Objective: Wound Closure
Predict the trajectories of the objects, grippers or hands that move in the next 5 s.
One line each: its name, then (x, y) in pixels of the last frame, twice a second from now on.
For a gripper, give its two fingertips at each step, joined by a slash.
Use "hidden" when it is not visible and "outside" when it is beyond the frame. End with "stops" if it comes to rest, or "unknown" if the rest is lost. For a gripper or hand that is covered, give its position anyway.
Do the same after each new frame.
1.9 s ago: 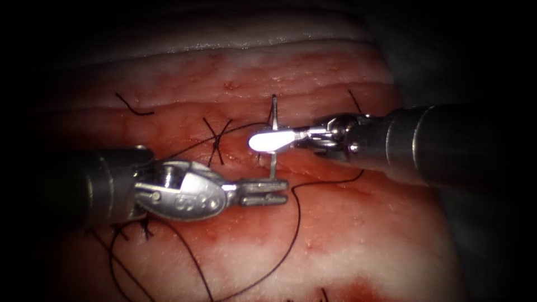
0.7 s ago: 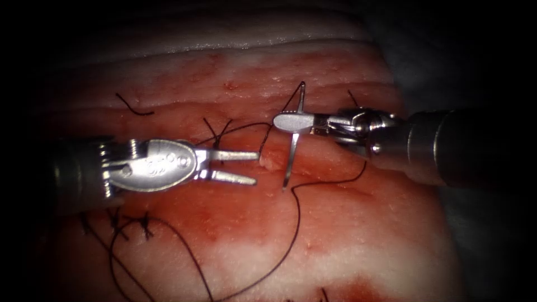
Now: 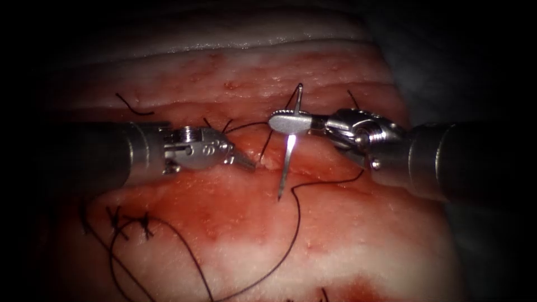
curved suture needle: (291, 142) (276, 147) (267, 149) (262, 153) (258, 160) (256, 163) (257, 160) (255, 159) (251, 161) (252, 163) (242, 176)
left gripper: (255, 165)/(253, 169) (250, 162)/(246, 169) (246, 163)/(239, 178) (248, 165)/(235, 183) (243, 171)/(238, 190) (237, 213)/(235, 225) (238, 222)/(236, 230) (235, 224)/(234, 232) (229, 226)/(228, 234) (232, 226)/(230, 233) (233, 226)/(232, 232)
right gripper: (269, 123)/(272, 116) (258, 123)/(262, 113) (252, 117)/(258, 105) (248, 121)/(254, 109) (242, 129)/(248, 118) (240, 132)/(246, 121) (243, 126)/(248, 115) (241, 126)/(246, 116) (232, 135)/(236, 125) (235, 140)/(239, 131) (222, 160)/(227, 153)

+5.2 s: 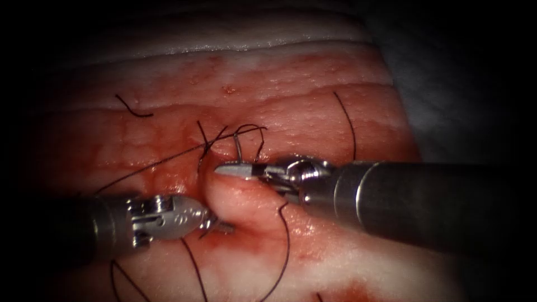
curved suture needle: (237, 183) (240, 177) (250, 163) (253, 161) (261, 160) (251, 184) (226, 196) (201, 200) (187, 197) (180, 220) (167, 212)
left gripper: (234, 226)/(232, 232) (225, 193)/(222, 210) (229, 171)/(222, 200) (243, 178)/(228, 220) (264, 189)/(260, 203) (252, 195)/(245, 207) (235, 182)/(225, 191) (186, 193)/(173, 205) (158, 207)/(148, 225) (149, 235)/(140, 254) (134, 228)/(123, 248)
right gripper: (215, 170)/(220, 165) (235, 160)/(241, 144) (276, 152)/(279, 139) (295, 143)/(299, 130) (307, 136)/(311, 123) (305, 136)/(308, 124) (299, 141)/(302, 128) (278, 168)/(276, 138) (235, 209)/(238, 168) (229, 207)/(237, 170) (234, 206)/(242, 176)

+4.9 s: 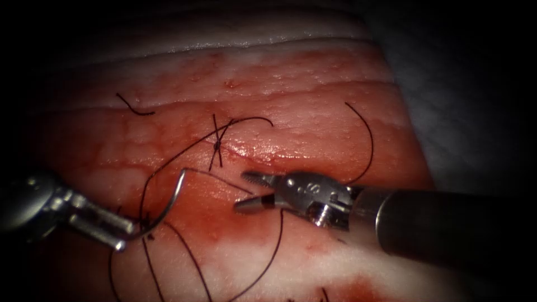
curved suture needle: (166, 211) (170, 215) (146, 230) (103, 233) (58, 203) (52, 188) (54, 189) (50, 186) (32, 185) hidden hidden
black suture thread: (222, 215) (222, 215) (224, 219) (226, 223) (221, 219) (219, 216) (222, 219) (228, 226) (228, 232) (228, 221) (229, 217)
left gripper: (133, 227)/(122, 247) (139, 235)/(129, 253) (113, 251)/(103, 271) (64, 261)/(52, 280) (24, 225)/(12, 240) (21, 209)/(11, 224) (24, 208)/(15, 222) (21, 208)/(12, 223) outside outside outside
right gripper: (234, 207)/(243, 174) (237, 195)/(239, 188) (224, 222)/(226, 215) (189, 279)/(193, 260) (204, 280)/(210, 228) (239, 226)/(245, 188) (239, 220)/(244, 201) (237, 263)/(241, 255) outside (253, 269)/(262, 212) (244, 233)/(250, 188)

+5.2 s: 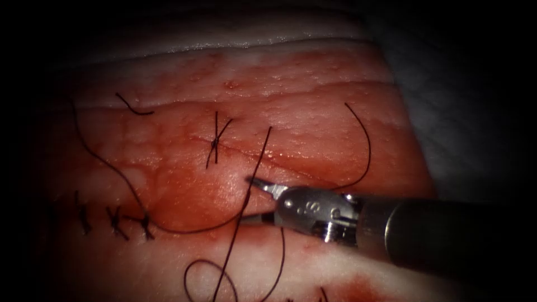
black suture thread: (230, 216) (230, 209) (235, 215) (233, 226) (228, 231) (225, 231) (223, 231) (222, 232) (221, 237) (219, 244) (216, 244)
right gripper: (241, 219)/(246, 179) (238, 202)/(241, 195) (243, 256)/(246, 249) outside (231, 301)/(236, 265) (245, 256)/(251, 215) (249, 220)/(255, 177) (244, 212)/(249, 185) (250, 205)/(253, 197) outside (240, 301)/(244, 258)

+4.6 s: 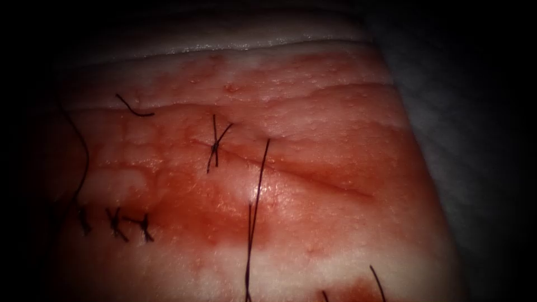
black suture thread: (218, 246) (215, 244) (215, 243) (215, 243) (220, 233) (227, 219) (222, 208) (206, 201) (206, 201) (203, 204) (201, 206)
right gripper: outside (240, 301)/(244, 258) (241, 261)/(246, 225) (242, 211)/(248, 184) outside outside outside (254, 294)/(256, 252) (253, 235)/(254, 186) (248, 211)/(250, 190) (240, 238)/(242, 229)

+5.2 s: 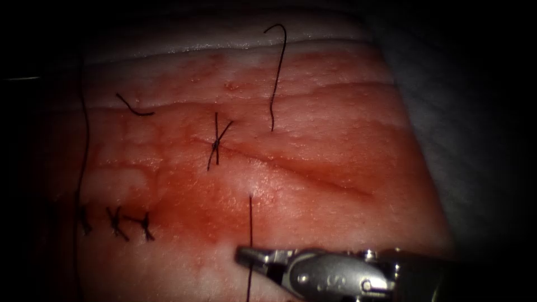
curved suture needle: hidden hidden hidden (95, 84) (114, 111) (113, 111) (112, 111) (120, 111) stops
left gripper: (41, 68)/(40, 79) (56, 75)/(55, 86) (72, 81)/(71, 91) (110, 104)/(110, 115) (139, 134)/(138, 146) (137, 133)/(136, 145) (132, 131)/(131, 142) (138, 130)/(137, 141) stops
right gripper: (236, 258)/(238, 250) outside outside outside (305, 277)/(305, 220) (253, 227)/(252, 186) (241, 220)/(242, 206) (241, 266)/(243, 216) (316, 177)/(332, 134) (278, 99)/(298, 82) (261, 91)/(279, 78)

